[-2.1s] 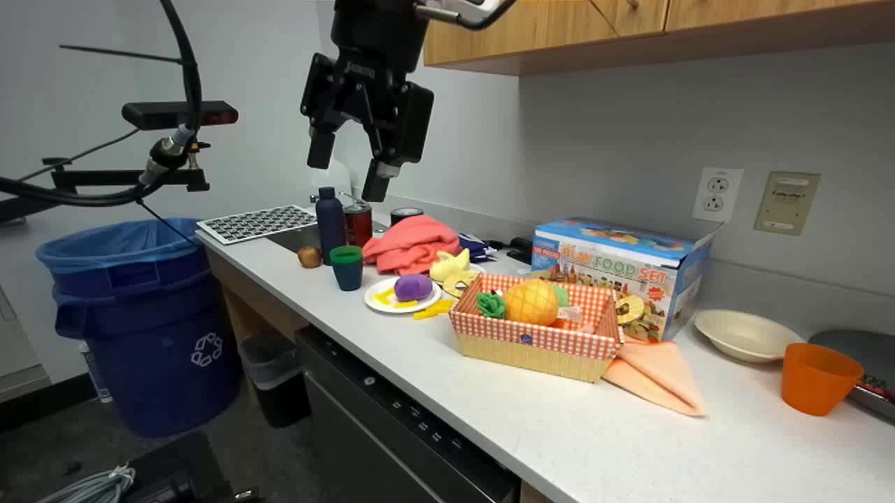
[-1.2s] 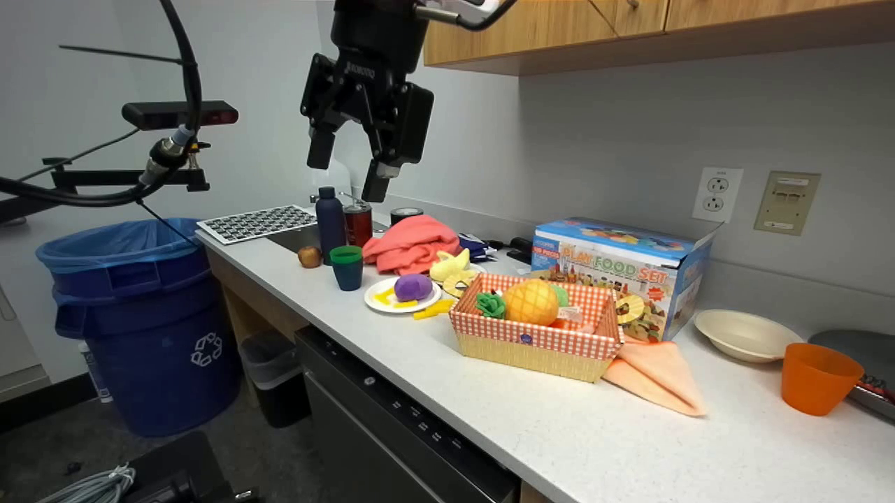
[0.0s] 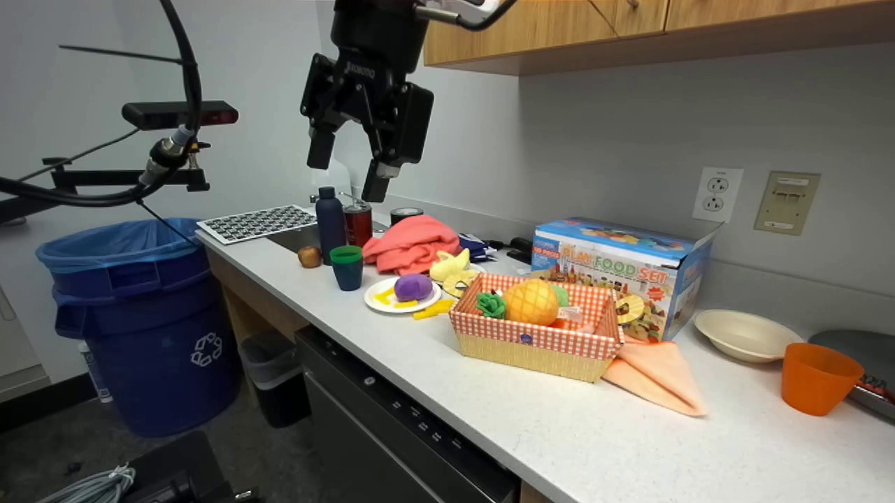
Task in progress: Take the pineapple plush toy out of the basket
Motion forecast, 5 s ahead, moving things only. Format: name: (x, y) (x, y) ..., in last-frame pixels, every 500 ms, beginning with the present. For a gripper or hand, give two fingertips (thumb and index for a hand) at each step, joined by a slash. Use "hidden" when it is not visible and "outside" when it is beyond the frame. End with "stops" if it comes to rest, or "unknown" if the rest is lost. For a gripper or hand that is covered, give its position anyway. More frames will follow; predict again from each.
gripper: (372, 201)/(321, 171) (372, 201)/(321, 171) (372, 201)/(321, 171) (372, 201)/(321, 171) (372, 201)/(321, 171) (372, 201)/(321, 171) (372, 201)/(321, 171) (422, 128)/(365, 116) (470, 69)/(412, 74) (473, 77)/(415, 80) (499, 193)/(447, 183)

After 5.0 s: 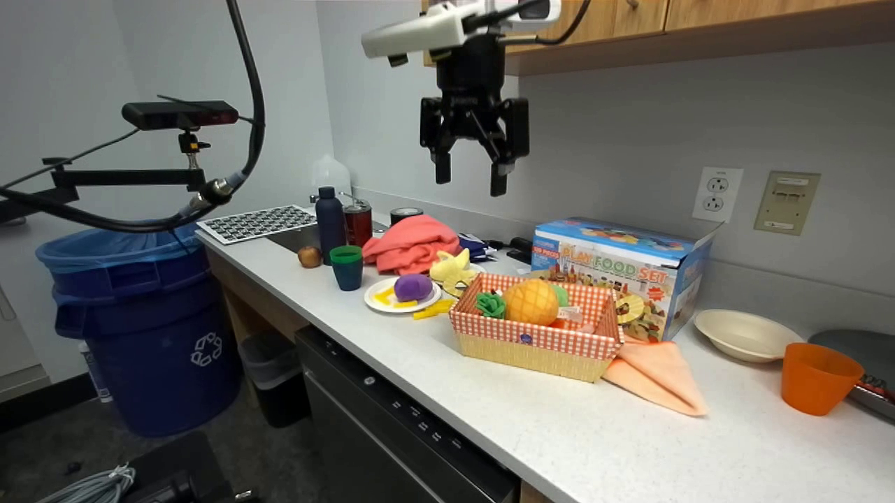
pineapple plush toy: (523, 303) (523, 303) (523, 304) (513, 308) (505, 308) (484, 294) (451, 272) (422, 257) (407, 265) (399, 268) (408, 292)
human hand: outside outside (22, 279)/(62, 282) (8, 281)/(36, 289) outside outside outside outside outside outside outside
gripper: (499, 193)/(447, 183) (513, 263)/(469, 248) (557, 290)/(513, 276) (556, 323)/(519, 305) (528, 315)/(514, 307) (512, 282)/(504, 280) (465, 221)/(457, 220) (439, 252)/(432, 250) (420, 261)/(414, 259) (411, 259)/(405, 257) (422, 254)/(397, 246)

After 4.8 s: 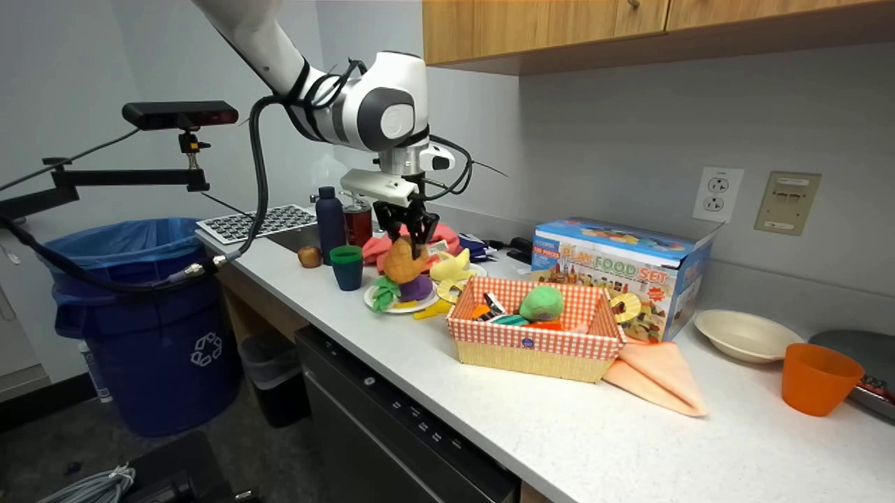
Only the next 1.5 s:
pineapple plush toy: (399, 270) (413, 321) (401, 344) (403, 342)
gripper: (416, 257)/(399, 251) (434, 248)/(399, 240) (442, 240)/(404, 233) (441, 237)/(404, 230)

